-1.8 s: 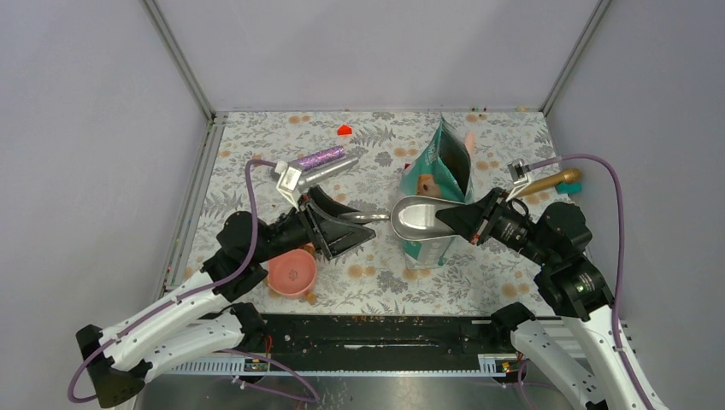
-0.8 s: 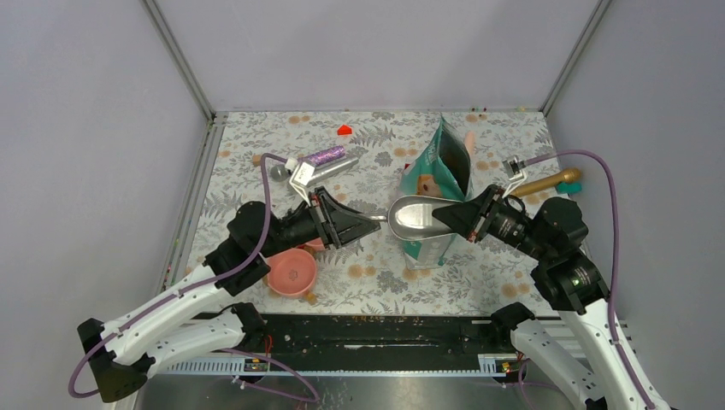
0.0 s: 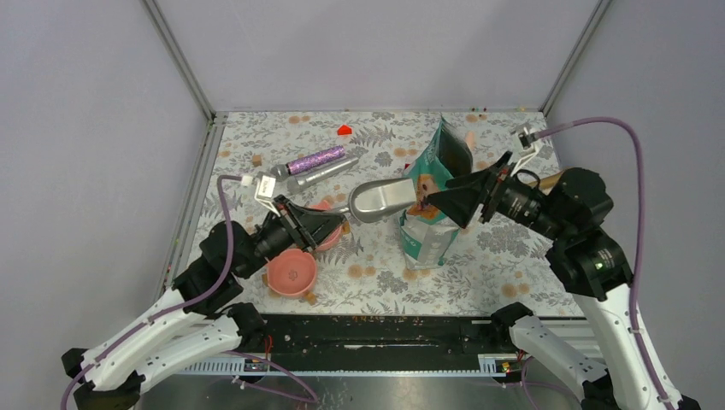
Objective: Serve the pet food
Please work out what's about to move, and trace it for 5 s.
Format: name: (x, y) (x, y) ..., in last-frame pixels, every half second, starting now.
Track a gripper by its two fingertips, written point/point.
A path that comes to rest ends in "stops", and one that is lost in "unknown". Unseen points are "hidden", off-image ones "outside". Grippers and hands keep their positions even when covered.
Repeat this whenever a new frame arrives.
metal scoop: (372, 203) (322, 188) (319, 189) (317, 190) (316, 191) (310, 199) (325, 197) (339, 196) hidden hidden hidden
teal pet food bag: (435, 198) (435, 198) (437, 198) (450, 200) (467, 210) (413, 210) (399, 210) (399, 211) (397, 213) (395, 216) (394, 220)
robot's left gripper: (340, 213)/(343, 214) (300, 205)/(304, 206) (296, 206)/(301, 206) (294, 206)/(299, 207) (294, 207)/(299, 207) (290, 218)/(294, 217) (282, 211)/(285, 210) (311, 211)/(315, 209) (338, 198)/(343, 195) (330, 214)/(336, 210) (333, 219)/(339, 217)
robot's right gripper: (428, 194)/(445, 181) (470, 135)/(512, 136) (467, 159)/(484, 158) (491, 167)/(491, 167) (470, 180)/(470, 180) (392, 173)/(392, 173) (388, 171)/(388, 171) (387, 172)/(387, 172) (379, 177)/(379, 177) (373, 179)/(373, 179) (369, 182)/(369, 182)

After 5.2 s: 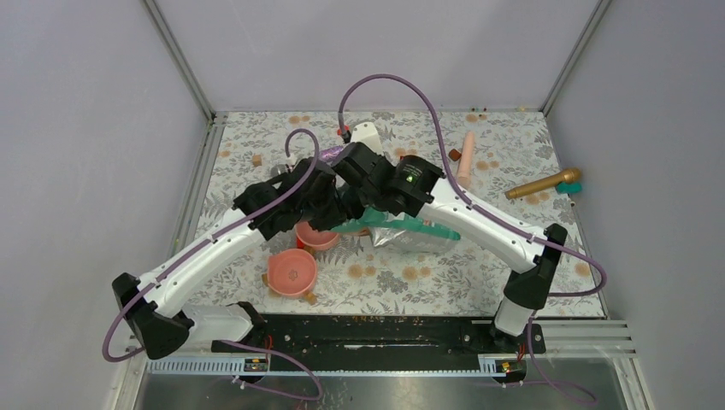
metal scoop: hidden (374, 214) (370, 213) (387, 196) (394, 189) stops
teal pet food bag: (399, 221) (410, 215) (410, 213) (417, 209) (421, 207) (422, 204) (422, 204) (418, 206) (423, 204) stops
robot's left gripper: (345, 221)/(351, 219) (364, 226)/(367, 223) (357, 224)/(360, 221) (375, 203)/(378, 200) (374, 199)/(377, 196) (389, 188)/(393, 185) (388, 190)/(392, 186) (372, 197)/(376, 193) (391, 183)/(396, 181) (397, 183)/(404, 184) (379, 188)/(383, 186)
robot's right gripper: (373, 185)/(373, 185) (389, 195)/(389, 195) (396, 190)/(396, 190) (424, 162)/(424, 162) (429, 158)/(429, 158) (427, 165)/(427, 165) (432, 164)/(432, 164) (427, 165)/(427, 165) (428, 171)/(428, 171) stops

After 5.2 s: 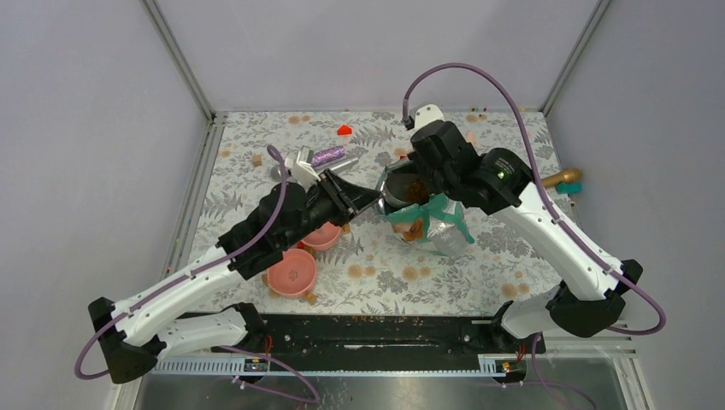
metal scoop: (397, 190) (391, 192) (389, 193) (388, 197) (383, 197) (363, 187) (328, 186) (294, 212) (295, 227) stops
teal pet food bag: (426, 207) (427, 208) (429, 209) (430, 210) (432, 211) (433, 212) (435, 209) (444, 200) stops
robot's left gripper: (376, 194)/(379, 191) (365, 195)/(367, 191) (360, 202)/(361, 199) (361, 205)/(362, 203) (357, 211)/(356, 210) (338, 203)/(338, 202) (304, 202)/(306, 200) (274, 228)/(277, 225) (281, 237)/(286, 233) (284, 230)/(289, 226) (279, 231)/(284, 227)
robot's right gripper: (431, 172)/(431, 172) (433, 171)/(433, 171) (435, 171)/(435, 171) (438, 170)/(438, 170) (440, 169)/(440, 169) (444, 168)/(444, 168) (454, 157)/(454, 157) (474, 151)/(474, 151) (470, 152)/(470, 152) stops

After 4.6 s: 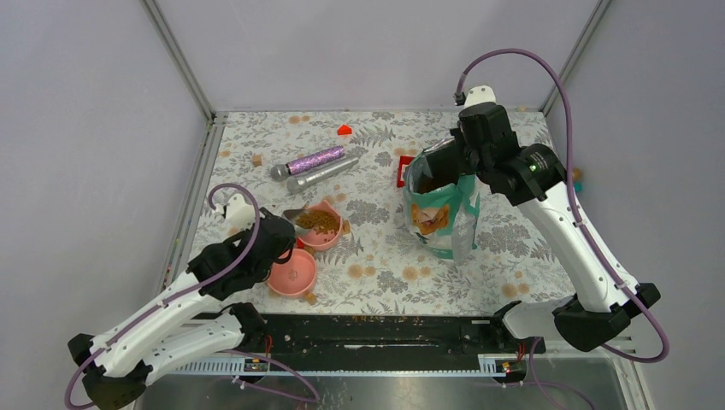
metal scoop: (302, 224) (295, 225) (294, 225) (293, 220) (302, 209) (317, 195) (329, 191) (336, 216) hidden hidden (349, 223)
teal pet food bag: (443, 200) (443, 200) (444, 201) (445, 202) (445, 202) (436, 205) (426, 211) (411, 229) (395, 229) stops
robot's left gripper: (284, 229)/(289, 226) (278, 229)/(284, 225) (285, 223)/(291, 221) (280, 221)/(286, 220) (284, 216)/(291, 215) (298, 192)/(304, 192) (298, 198)/(302, 198) (311, 220)/(316, 219) (316, 243)/(321, 241) (329, 242)/(334, 240) (340, 241)/(344, 239)
robot's right gripper: (468, 153)/(468, 153) (468, 155)/(468, 155) (471, 160)/(471, 160) (469, 152)/(472, 150) (476, 160)/(476, 160) (450, 169)/(450, 169) (415, 178)/(415, 178) (375, 200)/(375, 200) (342, 220)/(342, 220) (341, 221)/(341, 221) (357, 213)/(357, 213)

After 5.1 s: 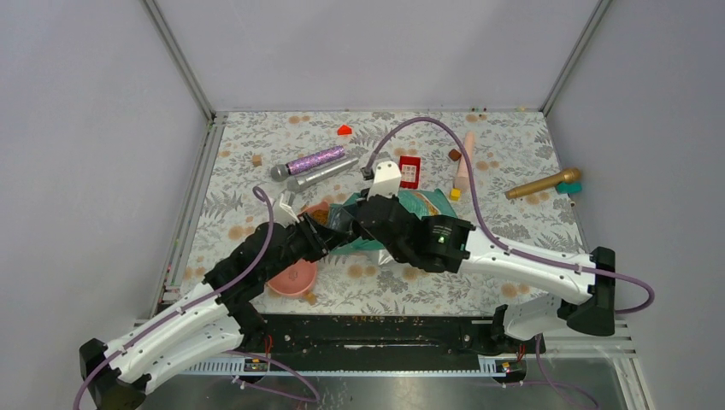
metal scoop: (349, 223) (357, 216) (356, 221) (356, 224) (358, 222) (356, 225) (360, 223) (360, 221) (359, 220) (351, 221) (326, 217)
teal pet food bag: (395, 223) (404, 219) (403, 217) (403, 219) (403, 219) (406, 219) (409, 219) (411, 218) stops
robot's left gripper: (344, 236)/(347, 235) (353, 230)/(356, 228) (338, 229)/(341, 227) (333, 230)/(336, 228) (337, 226)/(340, 224) (328, 230)/(331, 228) (333, 229)/(336, 229) (334, 228)/(336, 226) (333, 229)/(334, 228) (325, 232)/(325, 232) (299, 229)/(300, 228)
robot's right gripper: (363, 209)/(363, 209) (380, 201)/(380, 201) (388, 197)/(388, 197) (384, 204)/(384, 204) (397, 204)/(397, 204) (398, 205)/(398, 205) (403, 201)/(403, 201) (411, 197)/(411, 197) (413, 196)/(413, 196) (420, 194)/(420, 194) (423, 192)/(423, 192)

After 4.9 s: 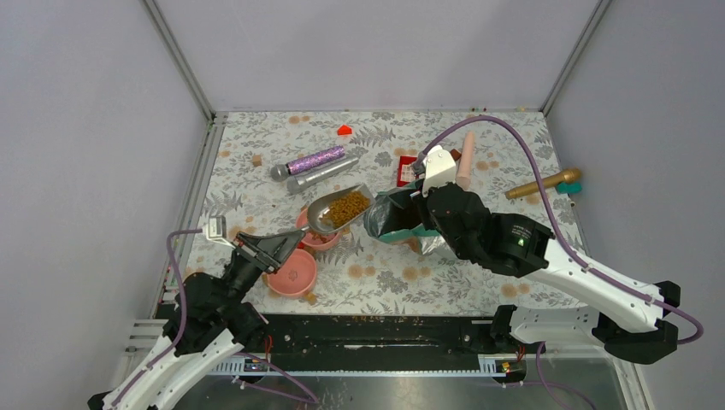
metal scoop: (328, 216) (304, 220) (293, 222) (293, 226) (294, 231) (294, 231) (291, 233) (288, 233) (291, 228) (308, 217) (339, 215)
robot's left gripper: (303, 231)/(303, 230) (280, 233)/(282, 230) (276, 235)/(279, 232) (277, 237)/(281, 233) (279, 239)/(283, 235) (281, 237)/(285, 233) (278, 238)/(283, 234) (278, 235)/(283, 232) (281, 227)/(287, 224) (286, 226)/(290, 225) (310, 222)/(313, 223)

